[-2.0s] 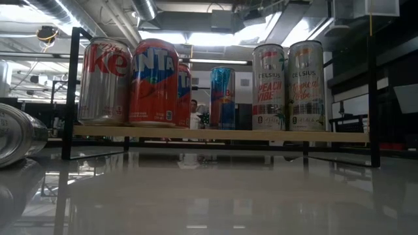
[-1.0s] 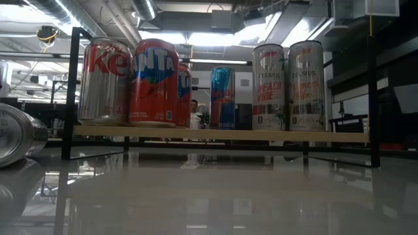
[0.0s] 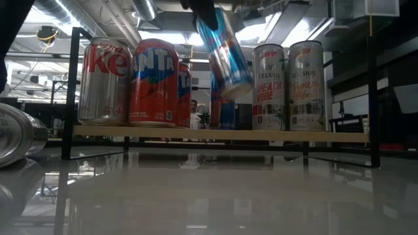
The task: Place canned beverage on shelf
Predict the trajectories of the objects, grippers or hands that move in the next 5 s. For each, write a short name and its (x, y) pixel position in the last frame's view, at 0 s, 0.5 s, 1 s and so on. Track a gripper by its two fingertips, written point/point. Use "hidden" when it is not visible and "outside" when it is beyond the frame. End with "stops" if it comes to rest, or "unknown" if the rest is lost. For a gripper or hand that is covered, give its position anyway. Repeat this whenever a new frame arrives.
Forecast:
blue Red Bull can: (225, 53) (221, 80) (220, 87) (220, 88) (222, 89) stops
robot's left gripper: (218, 44)/(215, 30) (217, 68)/(214, 59) (217, 74)/(214, 68) (215, 79)/(211, 74) (220, 80)/(217, 74) (223, 80)/(222, 74) (222, 82)/(220, 75) (220, 82)/(218, 74) (221, 49)/(220, 35) outside outside

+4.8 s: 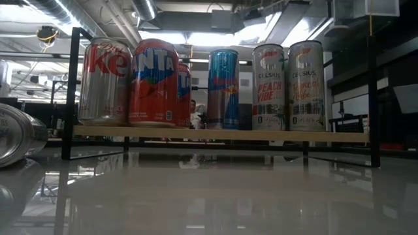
robot's left gripper: outside outside (90, 0)/outside outside outside outside stops
robot's right gripper: outside outside (231, 32)/(230, 57) (215, 66)/(223, 80) (210, 67)/(221, 77) (207, 66)/(220, 74) outside/(224, 7) outside outside outside outside

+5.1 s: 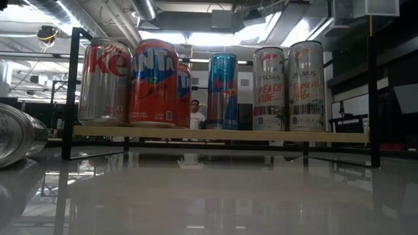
robot's right gripper: outside outside outside outside outside outside outside/(203, 10) (218, 55)/(211, 66) (224, 65)/(216, 73) (226, 67)/(217, 73) (221, 66)/(220, 73)

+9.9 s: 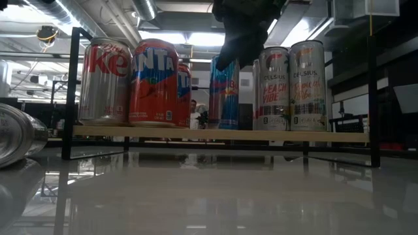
robot's right gripper: (218, 69)/(225, 76) (217, 69)/(225, 78) (217, 69)/(226, 79) (224, 44)/(232, 58) outside/(256, 13) outside outside outside outside outside outside

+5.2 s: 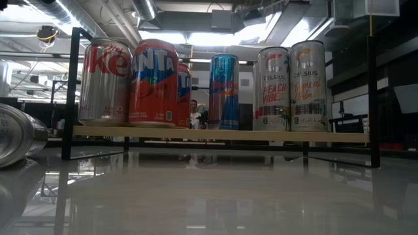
blue Red Bull can: hidden hidden hidden hidden hidden hidden hidden hidden hidden (237, 43) (236, 73)
robot's right gripper: outside outside outside outside outside outside outside outside outside (250, 12)/(243, 32) (246, 48)/(237, 61)

